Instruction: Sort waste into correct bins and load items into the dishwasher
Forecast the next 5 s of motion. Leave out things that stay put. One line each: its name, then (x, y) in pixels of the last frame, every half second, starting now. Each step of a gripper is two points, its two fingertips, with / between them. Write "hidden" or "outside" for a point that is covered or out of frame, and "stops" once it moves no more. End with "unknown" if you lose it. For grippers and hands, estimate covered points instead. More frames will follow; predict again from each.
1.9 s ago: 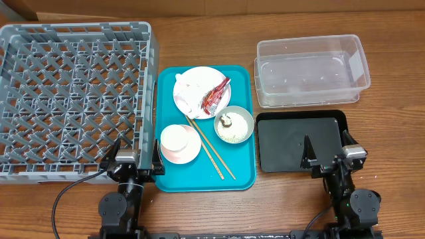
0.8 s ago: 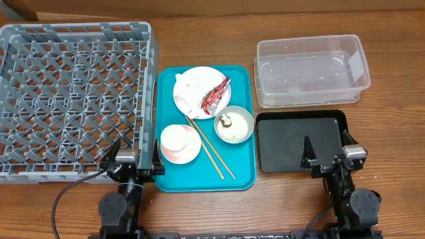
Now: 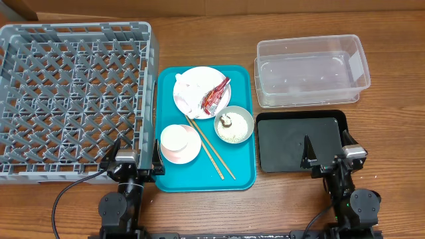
crumpled white napkin: (189, 94) (189, 94) (189, 94) (189, 94) (189, 94) (189, 94) (189, 93) (243, 47) (284, 70) (295, 70) (296, 71)
red snack wrapper: (215, 96) (215, 96) (215, 96) (215, 96) (215, 96) (215, 96) hidden hidden (327, 82) hidden (330, 80)
robot's left gripper: (120, 140)/(156, 141) (120, 139)/(155, 139) (115, 138)/(152, 137) (123, 138)/(158, 136) (107, 139)/(142, 133) (104, 138)/(139, 130) stops
robot's right gripper: (305, 139)/(341, 134) (305, 138)/(341, 134) (304, 134)/(339, 130) (289, 119)/(320, 116) (261, 94)/(291, 89) (193, 92)/(221, 80) (200, 105)/(213, 103) (239, 68)/(239, 68) (288, 61)/(321, 69) (252, 109)/(280, 107) (209, 145)/(220, 138)

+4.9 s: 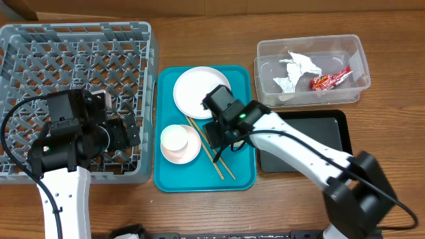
grey bowl: (234, 127) (234, 120) hidden hidden hidden (236, 126) (268, 109) (284, 122) (300, 122) (294, 118) (259, 124)
white rice: (233, 131) (233, 123) hidden hidden hidden (236, 129) (274, 112) (294, 135) (300, 142) stops
robot's right gripper: (210, 142)/(225, 134) (211, 146)/(221, 141) (212, 143)/(225, 136) (208, 137)/(222, 130) (218, 142)/(225, 138) (223, 135)/(223, 135) (253, 106)/(253, 106) (278, 114)/(278, 114) (307, 107)/(307, 107) (290, 121)/(290, 121) (216, 126)/(217, 126)

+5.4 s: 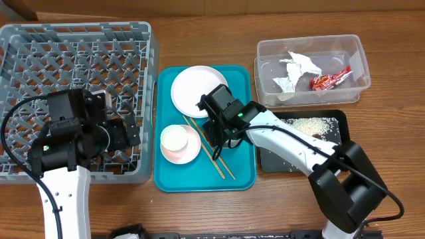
white cup: (174, 138) (174, 138) (193, 117) (212, 95) (219, 85) (211, 91) (209, 97) (204, 101) (196, 100) (170, 98) (139, 114)
robot's left gripper: (103, 136)/(138, 128) (103, 136)/(138, 128) (103, 136)/(138, 128) (105, 135)/(139, 128) (163, 105)/(190, 120) (188, 88)/(205, 119) (198, 89)/(207, 125) (201, 92)/(208, 123) (198, 92)/(206, 114) (156, 106)/(175, 115) (74, 135)/(94, 124)
robot's right gripper: (209, 139)/(214, 135) (185, 129)/(196, 122) (189, 143)/(195, 140) (207, 128)/(207, 127) (238, 89)/(238, 89) (225, 100)/(225, 100) (224, 101)/(224, 101) (216, 109)/(216, 109) (215, 108)/(218, 108) (266, 99)/(283, 102) (297, 108)/(317, 112)

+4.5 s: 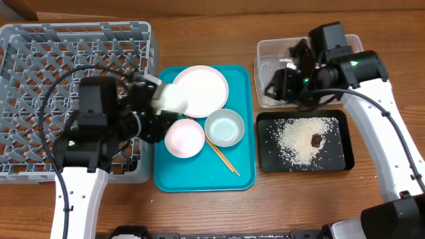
white cup: (170, 98) (139, 114) (107, 129) (88, 139) stops
pink bowl: (185, 138) (185, 138) (185, 138) (185, 138) (185, 138) (181, 132) (161, 104) (114, 82) (109, 87) (106, 94) (104, 105)
robot's left gripper: (156, 106)/(175, 115) (74, 135)/(94, 124) (72, 146)/(100, 128) (110, 103)/(142, 97) (189, 134)/(214, 148) (196, 154)/(197, 154) (184, 108)/(184, 108) (127, 83)/(127, 83) (119, 86)/(119, 86) (112, 105)/(118, 100) (91, 105)/(109, 91)
robot's right gripper: (266, 99)/(283, 102) (297, 108)/(317, 112) (298, 108)/(317, 112) (321, 105)/(344, 112) (334, 106)/(360, 117) (333, 107)/(360, 118) stops

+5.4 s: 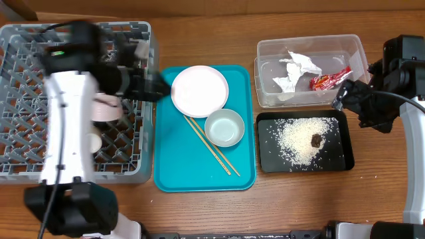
grey bowl: (224, 127) (223, 120) (221, 112) (207, 98) (155, 74) (113, 56) (107, 68) (104, 74) stops
wooden chopstick: (207, 145) (201, 151) (196, 157) (192, 162) stops
wooden chopstick: (214, 147) (211, 151) (207, 155) (204, 159) stops
robot's left gripper: (147, 88)/(174, 91) (221, 118)/(241, 135) (229, 143)/(229, 143) (222, 99)/(222, 100) (137, 58)/(137, 58) (115, 55)/(115, 55) (95, 75)/(97, 66) (88, 56)/(107, 52) (155, 96)/(187, 90) (145, 129)/(184, 117) (175, 170)/(205, 155)

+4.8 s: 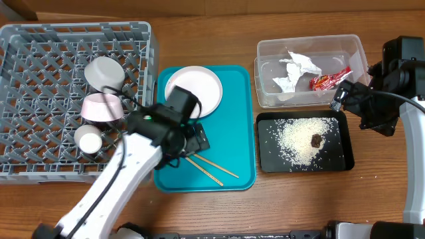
white plate: (193, 92) (193, 92) (193, 92) (198, 95) (201, 98) stops
wooden chopstick: (192, 162) (192, 162) (193, 162) (185, 155) (175, 135) hidden hidden hidden hidden hidden hidden
wooden chopstick: (204, 159) (204, 159) (209, 137) (206, 147) (203, 154) (203, 154) (204, 153) (204, 153) (204, 153) (203, 146) (190, 118)
robot's left gripper: (168, 157)/(200, 144) (175, 174)/(204, 161) (180, 168)/(205, 161) (187, 158)/(187, 158) (160, 114)/(161, 114) (129, 101)/(130, 101) (168, 111)/(179, 108) (206, 146)/(220, 140) (200, 162)/(214, 152) (207, 155)/(207, 155) (191, 123)/(191, 123)

